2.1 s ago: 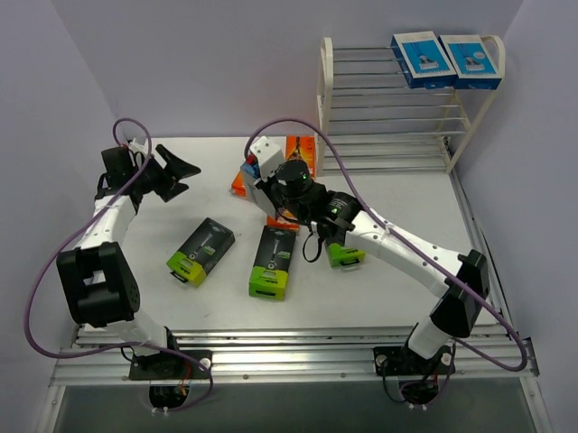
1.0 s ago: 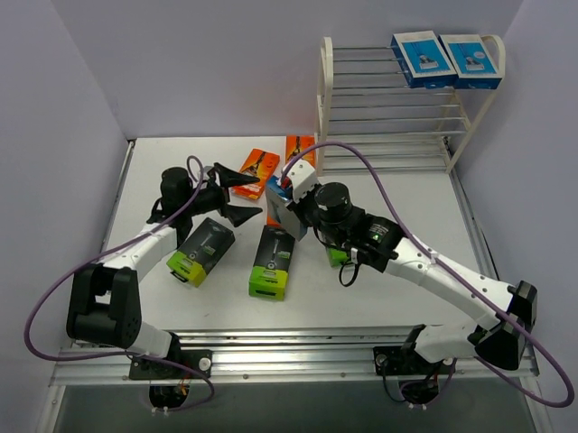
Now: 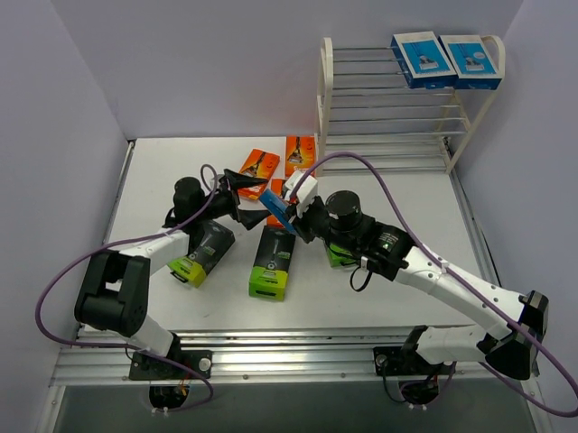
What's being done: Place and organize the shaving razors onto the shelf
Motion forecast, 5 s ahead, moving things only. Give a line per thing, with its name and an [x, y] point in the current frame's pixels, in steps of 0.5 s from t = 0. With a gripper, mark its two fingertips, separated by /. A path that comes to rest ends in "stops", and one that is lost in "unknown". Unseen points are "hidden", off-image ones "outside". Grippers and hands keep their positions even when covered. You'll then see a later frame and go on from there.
blue razor box: [280, 213] [276, 221] [275, 228] [275, 226] [273, 212] [265, 180] [264, 165] [267, 161] [269, 158] [264, 157] [264, 156]
robot's left gripper: [273, 210]/[268, 180] [274, 223]/[272, 195] [271, 236]/[273, 212] [270, 228]/[271, 217] [260, 221]/[260, 211] [245, 195]/[248, 188] [246, 187]/[250, 181] [251, 183]/[251, 178] [257, 190]/[257, 184] [254, 186]/[256, 181] [258, 188]/[262, 184]
robot's right gripper: [281, 215]/[284, 212] [276, 224]/[278, 221] [277, 228]/[278, 225] [278, 231]/[281, 226] [274, 224]/[290, 206] [290, 205]/[317, 199] [298, 198]/[313, 206] [288, 193]/[296, 203] [284, 190]/[291, 200] [273, 194]/[279, 203] [274, 188]/[276, 198]

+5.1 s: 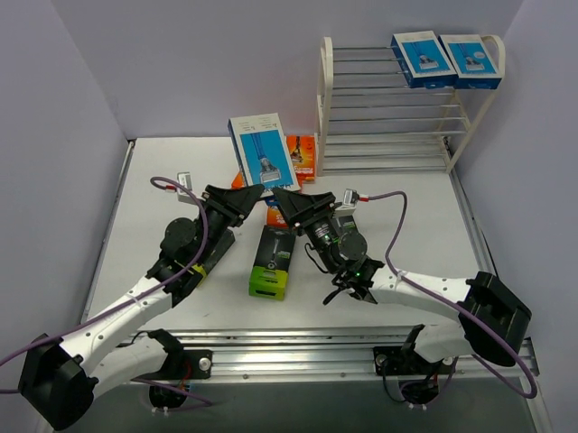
blue razor box: [264, 156] [264, 154] [266, 154] [269, 157] [271, 160] [275, 163] [308, 148] [352, 117] [379, 71] [383, 46] [384, 42]
robot's left gripper: [258, 188]/[262, 184] [257, 187]/[261, 183] [261, 189]/[264, 184] [263, 189]/[265, 184] [264, 190]/[266, 186] [251, 203]/[262, 192] [224, 206]/[232, 195] [223, 190]/[243, 189] [221, 198]/[249, 202] [220, 205]/[249, 212] [222, 206]/[251, 213]
robot's right gripper: [274, 188]/[276, 198] [275, 187]/[275, 198] [273, 186]/[273, 195] [273, 188]/[274, 193] [277, 188]/[277, 193] [288, 191]/[289, 196] [315, 179]/[316, 184] [362, 139]/[363, 147] [384, 94]/[385, 104] [389, 60]/[390, 70] [383, 65]/[384, 75]

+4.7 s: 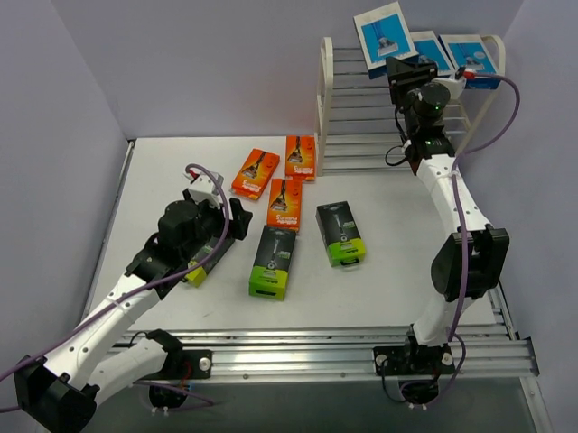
blue razor box: [386, 40] [383, 44] [380, 48] [377, 53] [376, 57] [377, 59] stops
robot's right gripper: [388, 59]/[390, 69] [382, 67]/[383, 77] [384, 63]/[385, 73] [385, 60]/[386, 73] [383, 59]/[385, 79] [383, 61]/[385, 82] [382, 69]/[387, 91] [381, 76]/[388, 99] [379, 76]/[387, 99] [380, 70]/[388, 92] [380, 76]/[388, 97]

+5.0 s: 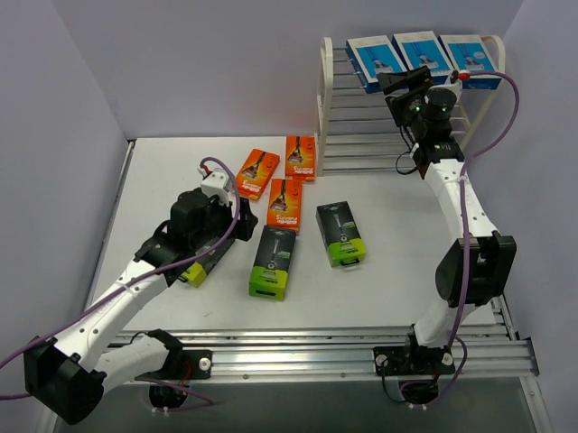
robot's left gripper: [228, 211]/[257, 218] [229, 212]/[257, 219] [229, 212]/[257, 219] [229, 212]/[257, 219] [223, 209]/[252, 215] [202, 205]/[233, 205] [185, 214]/[218, 213] [184, 221]/[217, 221] [181, 221]/[214, 222] [184, 221]/[217, 222] [187, 222]/[220, 223]
robot's right gripper: [380, 76]/[388, 97] [377, 76]/[386, 97] [373, 67]/[381, 87] [369, 65]/[378, 85] [366, 90]/[378, 108] [333, 157]/[357, 165] [315, 218]/[347, 217] [305, 256]/[336, 255] [280, 214]/[312, 214] [272, 214]/[302, 213] [270, 215]/[301, 217]

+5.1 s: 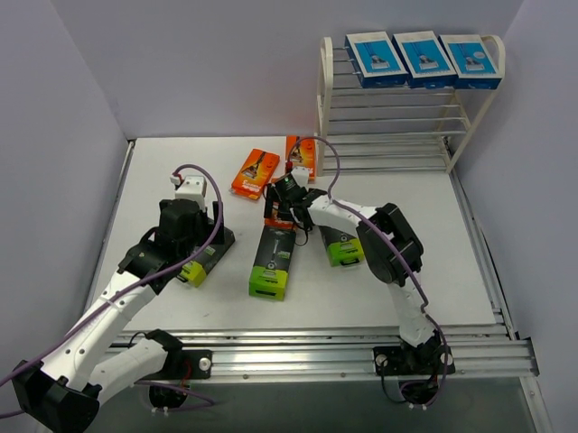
orange razor box: [283, 203] [276, 201] [270, 199] [268, 198] [269, 199] [269, 198] [268, 195] [276, 196] [279, 194] [278, 191] hidden
robot's left gripper: [187, 222]/[220, 224] [190, 223]/[223, 225] [192, 223]/[224, 226] [184, 221]/[217, 222] [161, 218]/[196, 213] [158, 217]/[193, 212] [163, 217]/[198, 212] [166, 217]/[200, 213] [166, 217]/[200, 213] [172, 218]/[205, 212] [218, 227]/[233, 211]
robot's right gripper: [269, 214]/[299, 216] [266, 207]/[295, 208] [257, 205]/[285, 201] [267, 201]/[296, 193] [261, 215]/[283, 199] [253, 229]/[270, 210] [254, 226]/[267, 210] [259, 216]/[261, 213] [261, 211]/[263, 208] [270, 182]/[273, 180] [279, 219]/[281, 216]

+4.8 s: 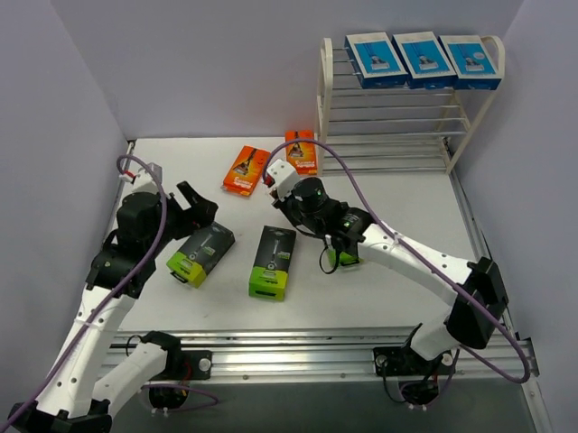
orange razor box: hidden hidden hidden [276, 252] [275, 253] [274, 254] [260, 247] [230, 224] [220, 214] [217, 206] [213, 205]
robot's left gripper: [189, 215]/[216, 204] [237, 248]/[243, 226] [242, 252]/[246, 229] [249, 262]/[256, 241] [253, 269]/[260, 252] [261, 260]/[263, 255] [245, 254]/[248, 250] [212, 232]/[215, 226] [207, 226]/[208, 222] [205, 220]/[205, 217] [202, 220]/[203, 217]
robot's right gripper: [282, 202]/[285, 199] [270, 242]/[272, 239] [266, 266]/[268, 262] [261, 270]/[263, 267] [259, 275]/[261, 272] [260, 279]/[262, 276] [253, 289]/[272, 266] [245, 284]/[272, 265] [250, 251]/[272, 253] [233, 249]/[249, 258] [223, 234]/[232, 246]

